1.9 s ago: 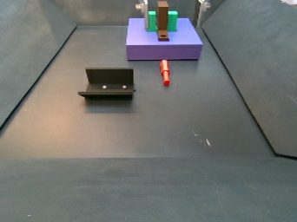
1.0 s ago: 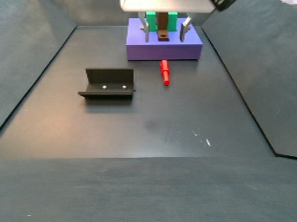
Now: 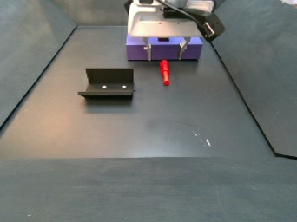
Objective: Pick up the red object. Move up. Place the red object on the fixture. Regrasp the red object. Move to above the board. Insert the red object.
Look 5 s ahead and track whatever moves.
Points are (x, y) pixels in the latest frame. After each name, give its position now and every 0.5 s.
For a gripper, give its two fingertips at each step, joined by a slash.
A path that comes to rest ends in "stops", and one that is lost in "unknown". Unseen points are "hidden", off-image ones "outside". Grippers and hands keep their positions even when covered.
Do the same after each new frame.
red peg: (165, 72) (165, 72) (165, 72) (166, 72) (169, 71) (171, 70) (172, 65) (172, 59) (162, 51) (146, 47) (132, 46)
gripper: (149, 58)/(176, 58) (150, 63)/(176, 63) (151, 66)/(177, 66) (159, 67)/(171, 67) (160, 66)/(172, 66) (162, 66)/(174, 66) (163, 62)/(175, 63) (164, 50)/(176, 51) (152, 44)/(166, 45) (139, 37)/(153, 37) (125, 35)/(139, 37)

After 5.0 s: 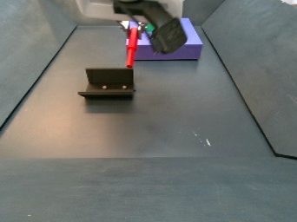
red peg: (132, 46) (120, 54) (114, 69) (111, 71) stops
gripper: (125, 35)/(139, 37) (113, 38)/(129, 40) (106, 53)/(121, 55) (101, 58)/(116, 59) (101, 59)/(116, 60) (90, 56)/(123, 59) (82, 43)/(119, 47) (83, 43)/(118, 46) (83, 42)/(117, 44) (85, 41)/(119, 43) (80, 38)/(114, 40)

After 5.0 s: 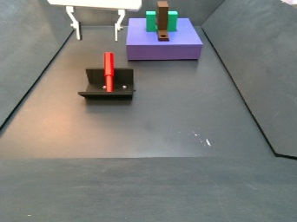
gripper: (80, 38)/(114, 40) (75, 46)/(110, 49) (79, 49)/(113, 52) (86, 53)/(119, 56) (84, 53)/(117, 57) (86, 57)/(120, 62) (91, 61)/(124, 64) (92, 63)/(125, 65) (88, 66)/(121, 67) (89, 67)/(122, 68) (91, 69)/(124, 70)

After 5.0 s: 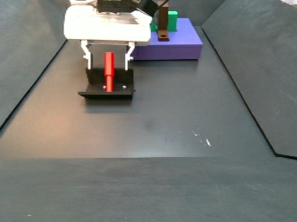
red peg: (109, 71) (109, 71) (109, 71) (107, 71) (101, 45) (92, 2) hidden hidden hidden hidden hidden
gripper: (91, 69)/(124, 70) (100, 70)/(115, 70) (100, 70)/(115, 70) (99, 69)/(114, 69) (94, 56)/(110, 56) outside outside outside outside outside outside

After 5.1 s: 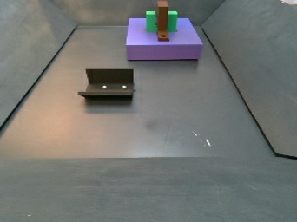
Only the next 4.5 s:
red peg: hidden (162, 5) (163, 12) (164, 15) (164, 18) (165, 18) (165, 18) (166, 19) (165, 23) (166, 27)
gripper: outside outside (155, 10)/(168, 11) (156, 16)/(169, 16) (156, 16)/(169, 16) (157, 16)/(169, 16) (157, 16)/(169, 16) (158, 17)/(171, 17) (157, 23)/(169, 23) (158, 26)/(170, 26)

